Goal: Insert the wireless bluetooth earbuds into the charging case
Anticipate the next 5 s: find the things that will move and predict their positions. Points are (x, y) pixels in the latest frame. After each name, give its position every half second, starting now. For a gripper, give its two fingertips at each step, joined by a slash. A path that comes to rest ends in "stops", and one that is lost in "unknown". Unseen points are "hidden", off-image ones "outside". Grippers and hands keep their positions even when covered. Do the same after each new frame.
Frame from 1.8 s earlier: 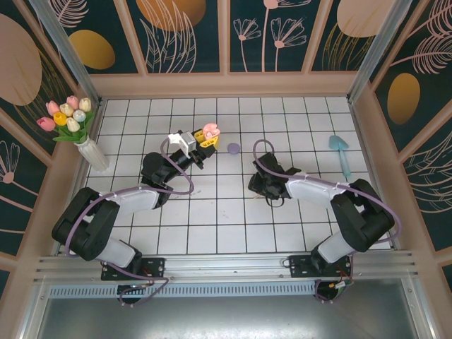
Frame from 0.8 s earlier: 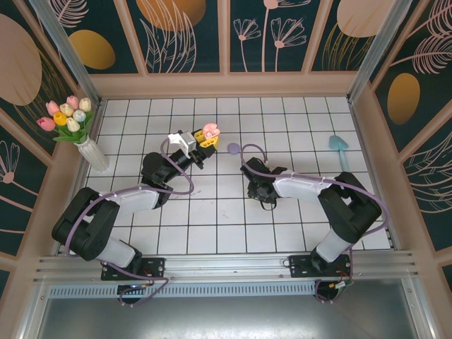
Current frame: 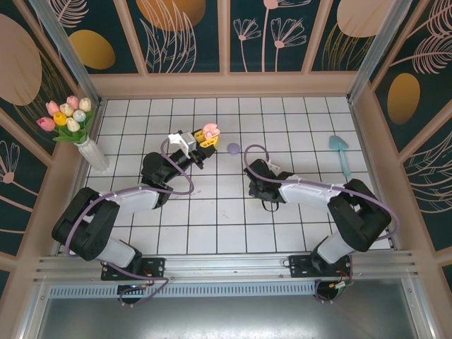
pink charging case: (211, 131) (212, 129) (216, 127) (219, 124) stops
pink earbud: hidden hidden hidden hidden (231, 111) (231, 113) (230, 115) (229, 117) (227, 119) (226, 120) hidden
robot's left gripper: (214, 132)/(218, 137) (215, 130)/(218, 135) (220, 130)/(223, 134) (224, 126)/(227, 130) stops
robot's right gripper: (257, 188)/(261, 190) (259, 164)/(263, 166) (255, 116)/(259, 116) (237, 111)/(241, 110) (231, 113)/(235, 112) (233, 115)/(236, 113) (229, 118)/(232, 115) (228, 119)/(231, 117) (228, 119)/(230, 118) (227, 122)/(230, 120) (224, 124)/(226, 123)

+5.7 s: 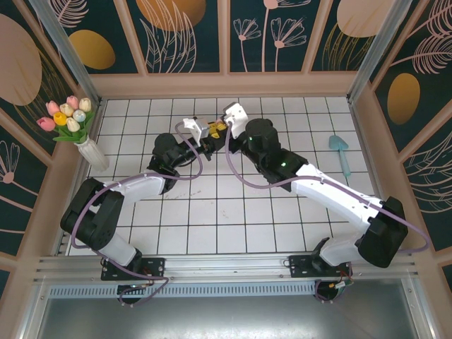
pink charging case: (222, 124) (222, 123) (223, 124) (224, 125) (225, 126) (227, 127) (228, 129) (230, 131) (230, 140) (228, 165) (227, 168)
robot's left gripper: (226, 127)/(229, 131) (225, 125)/(228, 129) (226, 125)/(229, 129) (227, 127)/(230, 131) (229, 128)/(232, 132) (229, 129)/(232, 133) (231, 130)/(233, 134) (234, 135)/(236, 138) (232, 138)/(235, 140) (227, 171)/(230, 169) (207, 171)/(223, 162)
robot's right gripper: (221, 124)/(231, 117) (234, 116)/(250, 108) (245, 97)/(254, 96) (226, 105)/(228, 105) (249, 132)/(254, 132) (241, 100)/(245, 101) (224, 115)/(226, 116) (231, 128)/(233, 128) (264, 139)/(266, 140) (265, 144)/(270, 146) (267, 135)/(287, 146)

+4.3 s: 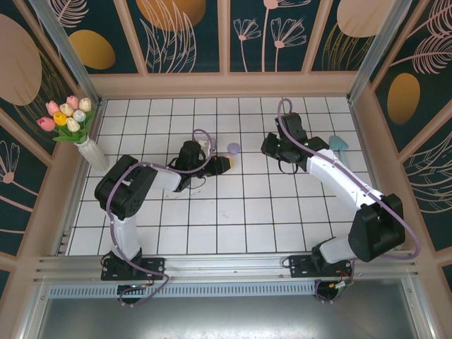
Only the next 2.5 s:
robot's left gripper: (229, 164)/(232, 163) (223, 171)/(234, 164) (171, 154)/(191, 145) (127, 150)/(154, 148) (122, 157)/(148, 155) (122, 153)/(147, 151)
robot's right gripper: (266, 147)/(269, 148) (264, 141)/(276, 147) (286, 126)/(308, 139) (312, 154)/(336, 165) (307, 155)/(330, 159) (304, 152)/(328, 155)

